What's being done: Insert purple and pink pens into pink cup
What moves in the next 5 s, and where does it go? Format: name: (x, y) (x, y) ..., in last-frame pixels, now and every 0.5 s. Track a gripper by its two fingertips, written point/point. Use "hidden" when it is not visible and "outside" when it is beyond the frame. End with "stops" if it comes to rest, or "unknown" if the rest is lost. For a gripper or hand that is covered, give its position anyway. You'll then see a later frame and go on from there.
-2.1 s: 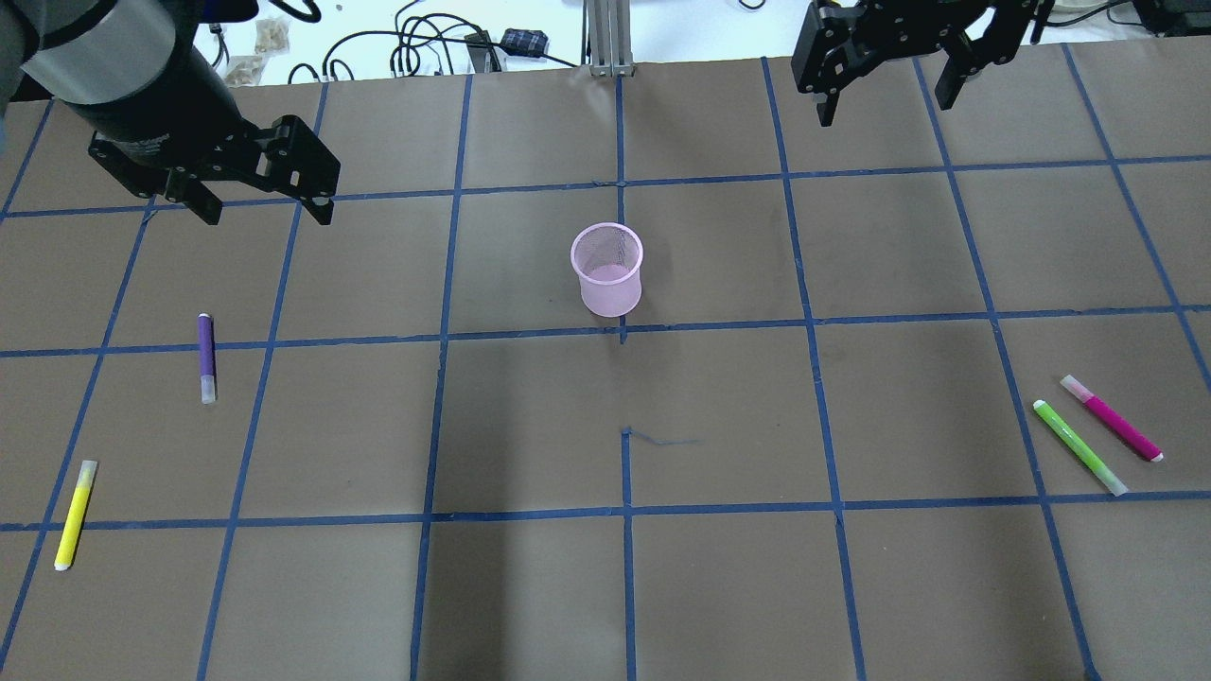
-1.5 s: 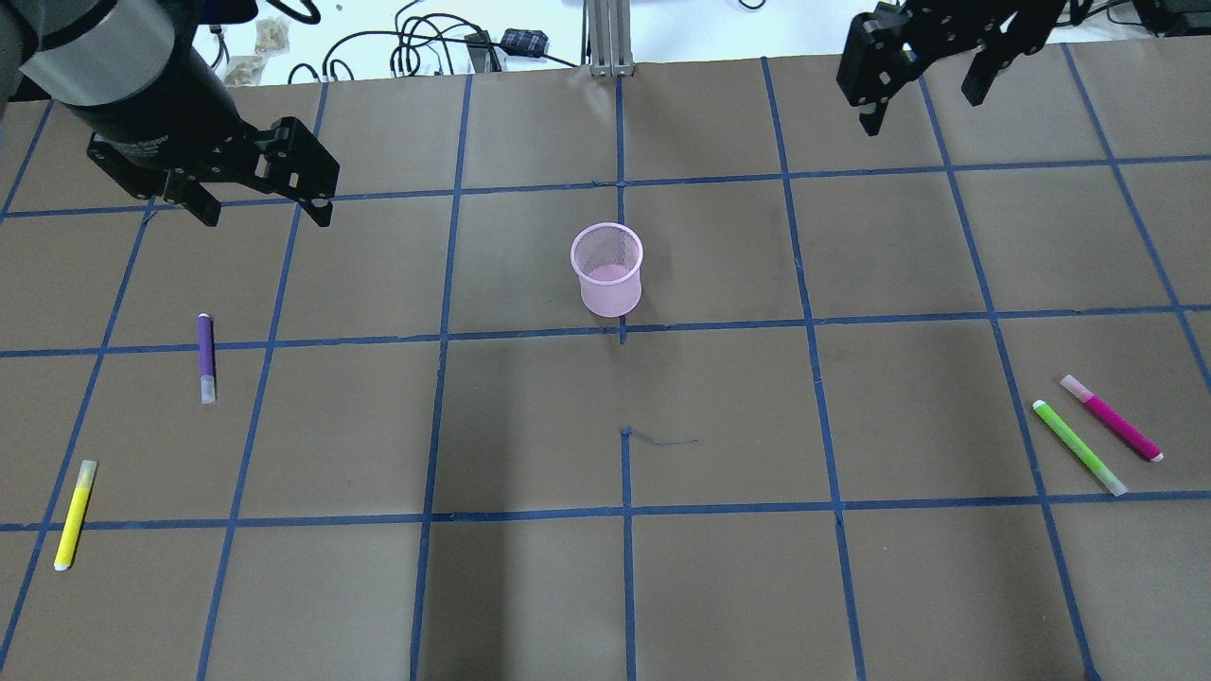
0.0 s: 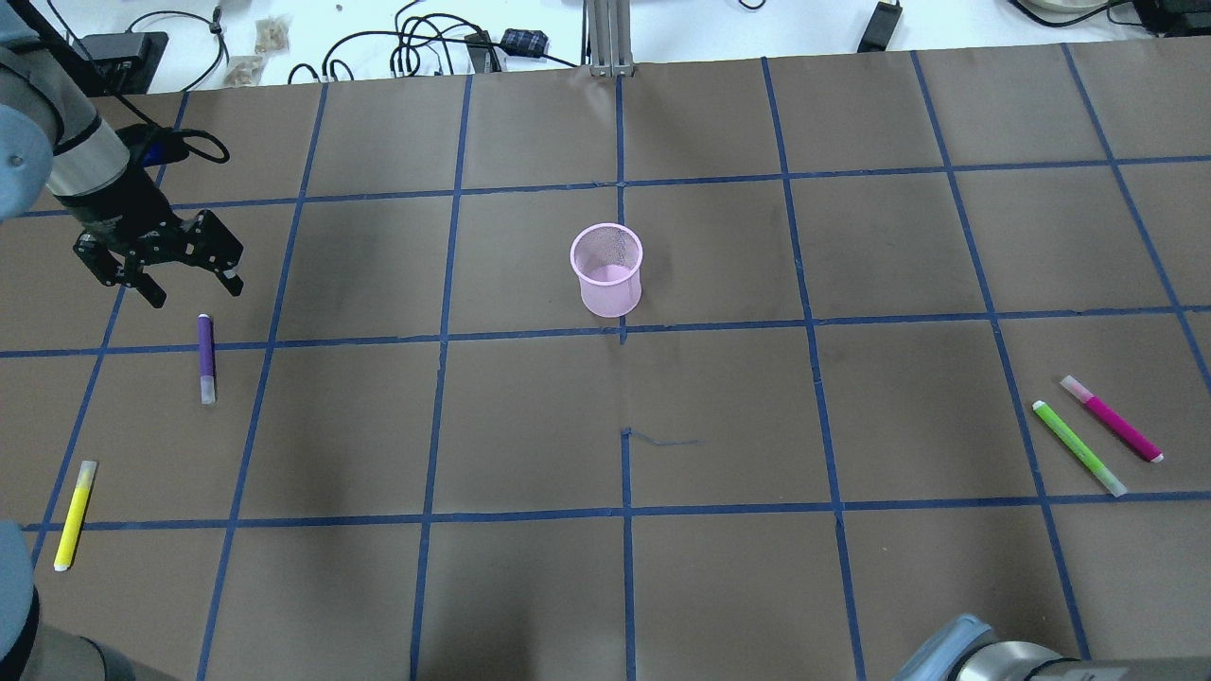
pink pen: (1113, 418) (1113, 418) (1113, 418) (1113, 418) (1113, 418) (1113, 417) (1113, 417) (1113, 415) (1130, 360) (1127, 285) (1001, 179)
robot's left gripper: (166, 301)/(238, 290) (164, 323)/(228, 313) (165, 317)/(226, 309) (177, 327)/(234, 319) (192, 332)/(230, 326) (196, 332)/(226, 328) (207, 332)/(218, 330) (207, 331)/(218, 329) (202, 326)/(213, 324) (200, 320)/(211, 318) (211, 313)/(222, 311)
robot's right gripper: outside outside (1197, 438)/outside (1167, 450)/(1196, 411) (1162, 456)/(1188, 419) (1149, 456)/(1171, 424) (1147, 450)/(1163, 426) (1149, 443)/(1158, 430) (1173, 407)/(1183, 392) (1172, 284)/(1182, 264) (1049, 189)/(1057, 168)

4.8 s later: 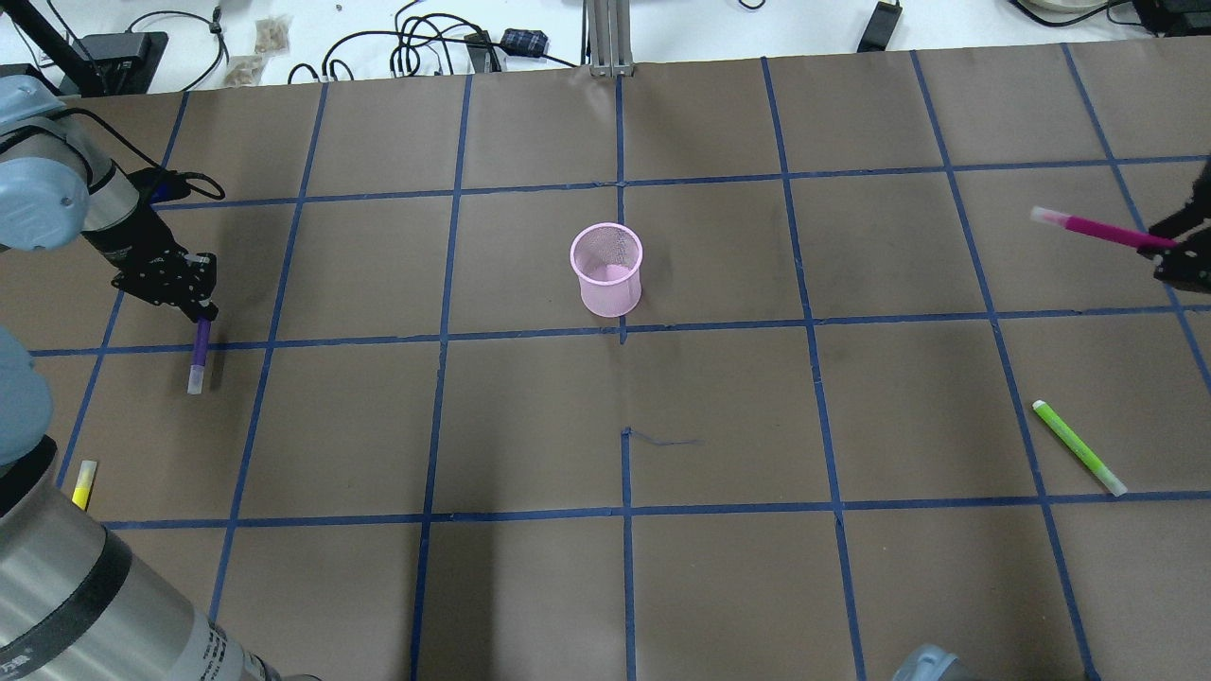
purple pen: (201, 348) (203, 340) (197, 335) (198, 342) (198, 351) (205, 349) (224, 315) (295, 243) (410, 186) (514, 170) (563, 191)
pink pen: (1107, 231) (893, 174) (734, 168) (688, 198) (619, 256) (611, 260) (610, 262) stops
robot's left gripper: (209, 316)/(219, 314) (208, 306)/(219, 304) (201, 299)/(212, 297) (200, 307)/(211, 305) (200, 313)/(212, 310) (207, 309)/(218, 306) (211, 288)/(223, 286) (287, 197)/(300, 196) (404, 126)/(418, 124) (501, 123)/(515, 118) (547, 149)/(560, 145)
robot's right gripper: (1103, 212)/(1111, 190) (938, 166)/(945, 145) (758, 180)/(767, 161) (676, 244)/(686, 225) (645, 264)/(654, 246) (641, 265)/(654, 235) (666, 226)/(702, 156) (813, 158)/(890, 100) (824, 205)/(921, 172) (826, 207)/(931, 187) (820, 205)/(928, 199)

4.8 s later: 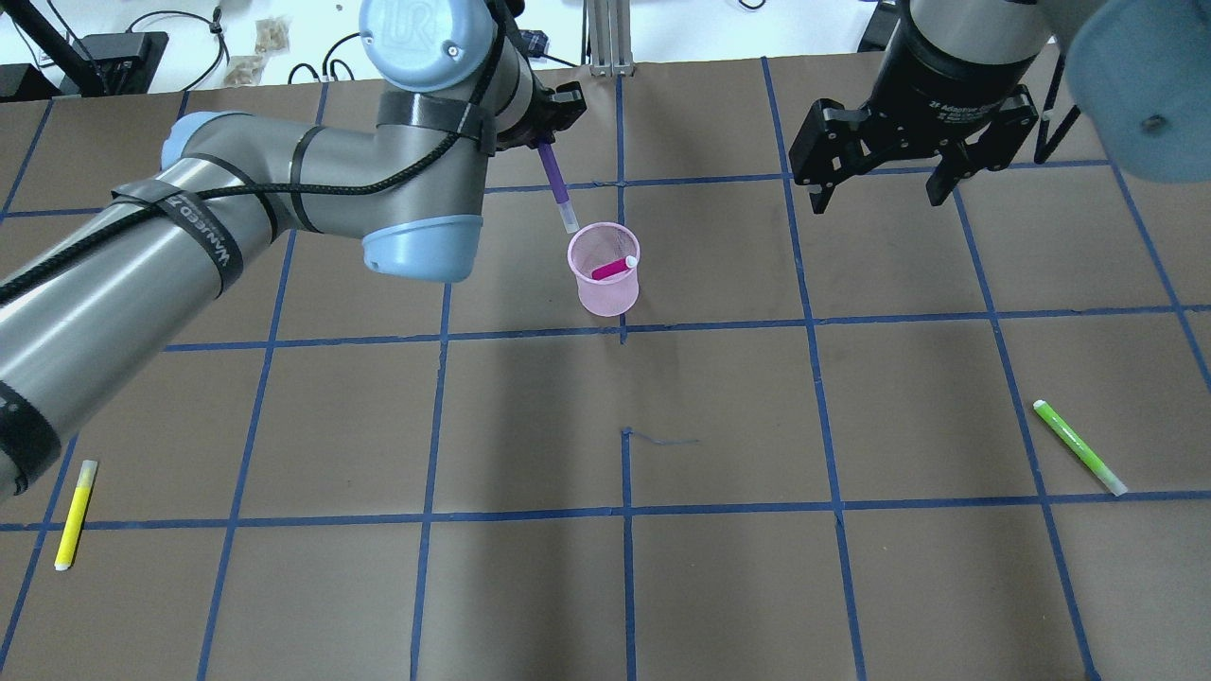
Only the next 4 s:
purple pen: (554, 182) (578, 207) (586, 225) (591, 243) (602, 254) stops
robot's left gripper: (534, 139)/(548, 134) (561, 165)/(574, 161) (572, 177)/(585, 174) (573, 199)/(586, 196) (566, 196)/(593, 189) (528, 181)/(597, 161) (446, 167)/(520, 152) (326, 196)/(412, 189) (288, 206)/(382, 202)

